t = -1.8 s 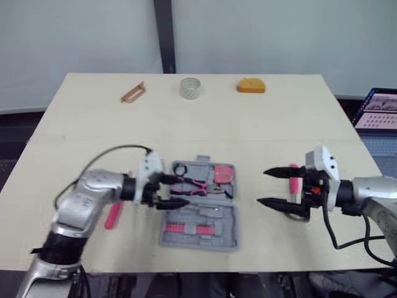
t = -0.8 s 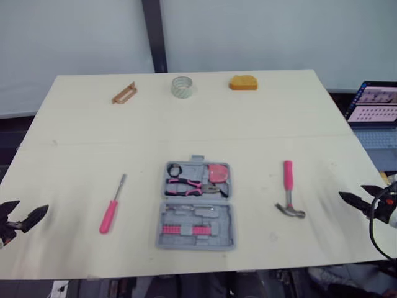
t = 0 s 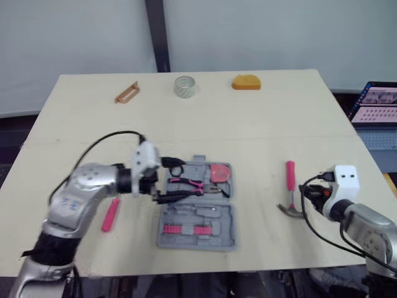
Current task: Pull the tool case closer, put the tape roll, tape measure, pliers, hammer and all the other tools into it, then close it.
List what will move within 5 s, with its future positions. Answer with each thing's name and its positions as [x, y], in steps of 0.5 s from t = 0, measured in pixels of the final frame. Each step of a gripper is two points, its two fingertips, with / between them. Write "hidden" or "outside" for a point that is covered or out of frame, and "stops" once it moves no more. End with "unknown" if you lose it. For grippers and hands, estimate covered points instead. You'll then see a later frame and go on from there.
pink-handled hammer: [292, 191] [293, 191] [292, 191] [291, 191] [273, 166] [225, 198] [206, 208] [198, 212] [190, 215] [191, 218] [190, 219]
left gripper: [187, 163]/[194, 194] [206, 172]/[212, 205] [215, 176]/[219, 209] [218, 176]/[220, 209] [186, 164]/[191, 195] [156, 194]/[158, 228] [145, 204]/[147, 238] [142, 206]/[144, 240] [139, 209]/[141, 242] stops
right gripper: [305, 185]/[298, 187] [300, 195]/[291, 198] [297, 200]/[288, 203] [296, 201]/[286, 204] [286, 175]/[280, 179] [242, 198]/[240, 203] [225, 205]/[223, 212] [217, 208]/[216, 215] [210, 210]/[208, 217] [210, 214]/[209, 221] [209, 215]/[208, 221]

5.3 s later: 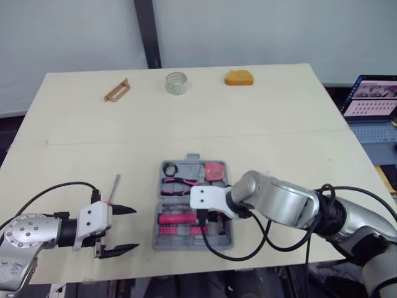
left gripper: [137, 211]/[140, 245] [137, 211]/[140, 245] [136, 209]/[140, 243] [140, 205]/[145, 237] [144, 200]/[150, 231] [144, 199]/[150, 230] [143, 197]/[150, 228] [138, 192]/[147, 221] [134, 187]/[144, 215] [103, 193]/[119, 214] [72, 199]/[94, 213]
right gripper: [209, 215]/[208, 222] [208, 215]/[207, 222] [209, 209]/[207, 228] [202, 206]/[200, 222] [189, 209]/[188, 212] [190, 215]/[189, 218] [190, 213]/[190, 216] [193, 201]/[193, 204] [195, 188]/[195, 191] [233, 184]/[227, 191] [270, 180]/[259, 192]

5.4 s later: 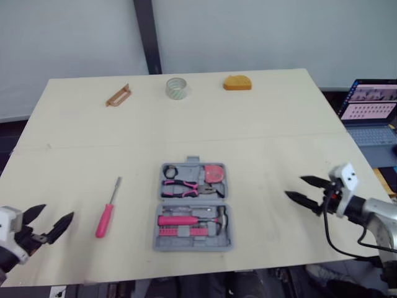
pink-handled screwdriver: [108, 209] [110, 207] [110, 207] [109, 206] [122, 201] [149, 205] [166, 223] [178, 227] [188, 233] [191, 236] [194, 238]
left gripper: [47, 204]/[74, 212] [92, 204]/[118, 206] [98, 204]/[123, 206] [104, 204]/[114, 205] [117, 198]/[125, 203] [145, 200]/[147, 211] [161, 218]/[161, 229] [173, 222]/[174, 233] [183, 227]/[186, 238] [186, 230]/[189, 241] [190, 232]/[192, 243]
right gripper: [300, 177]/[285, 192] [218, 163]/[215, 193] [211, 161]/[208, 192] [211, 158]/[208, 190] [219, 165]/[218, 197] [233, 183]/[235, 217] [239, 197]/[242, 232] [241, 204]/[245, 239] stops

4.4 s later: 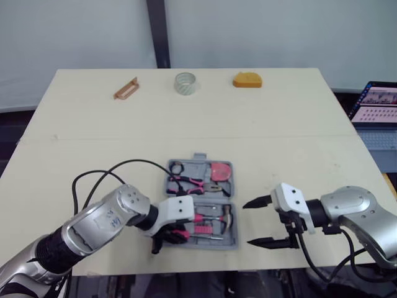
left gripper: [185, 230]/[188, 241] [189, 232]/[192, 243] [191, 232]/[194, 243] [194, 232]/[196, 243] [193, 227]/[199, 255] [191, 230]/[196, 254] [190, 237]/[193, 249] [189, 241]/[191, 244] [191, 238]/[192, 242] stops
right gripper: [242, 207]/[246, 242] [242, 207]/[246, 242] [242, 206]/[246, 241] [241, 205]/[245, 239] [241, 203]/[245, 238] [241, 202]/[244, 236] [241, 200]/[244, 235] stops

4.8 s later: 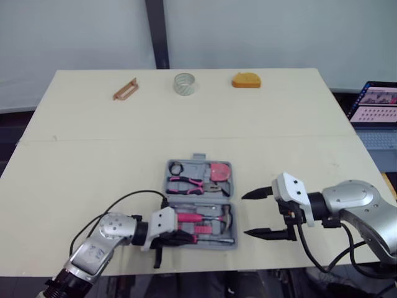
pink-handled hammer: [195, 218] [195, 218] [195, 218] [195, 218] [195, 218] [195, 218] [198, 219] [199, 227] [199, 236] stops
pink-handled screwdriver: [196, 240] [196, 240] [196, 240] [196, 240] [196, 240] [196, 240] [199, 242] [202, 250] [201, 260] [201, 263] [201, 263]
grey tool case: [198, 204] [198, 204] [198, 204] [198, 204] [198, 204] [198, 205] [200, 206] [202, 213] [202, 221] stops
left gripper: [193, 237]/[194, 240] [193, 240]/[195, 244] [193, 236]/[194, 240] [193, 236]/[195, 239] [181, 219]/[181, 222] [167, 203]/[169, 205] [167, 199]/[168, 201] [169, 206]/[171, 208] [168, 214]/[169, 216] [160, 214]/[161, 216] [156, 223]/[157, 225]
right gripper: [241, 198]/[243, 232] [241, 198]/[243, 232] [241, 198]/[243, 232] [241, 198]/[243, 232] [246, 187]/[243, 216] [242, 193]/[240, 204] [235, 199]/[235, 201] [232, 205]/[232, 207] [232, 213]/[232, 215] [239, 208]/[236, 215] [241, 195]/[237, 205]

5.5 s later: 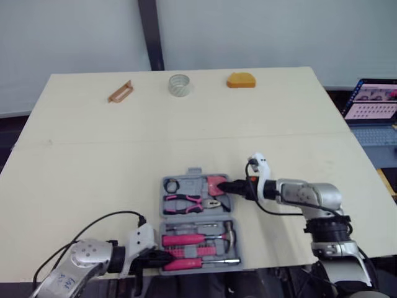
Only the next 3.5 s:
grey tool case: [199, 224] [198, 225] [196, 223] [193, 222] [190, 222] [190, 231] [195, 239] [200, 241]
left gripper: [174, 255]/[175, 258] [175, 255]/[176, 258] [174, 254]/[175, 257] [173, 249]/[175, 252] [172, 242]/[173, 246] [170, 242]/[171, 245] [140, 223]/[146, 230] [102, 200]/[114, 211]
right gripper: [217, 186]/[223, 190] [211, 186]/[218, 189] [210, 184]/[217, 186] [210, 181]/[219, 178] [213, 179]/[222, 171] [216, 200]/[219, 184] [233, 211]/[234, 191] [256, 207]/[259, 187]

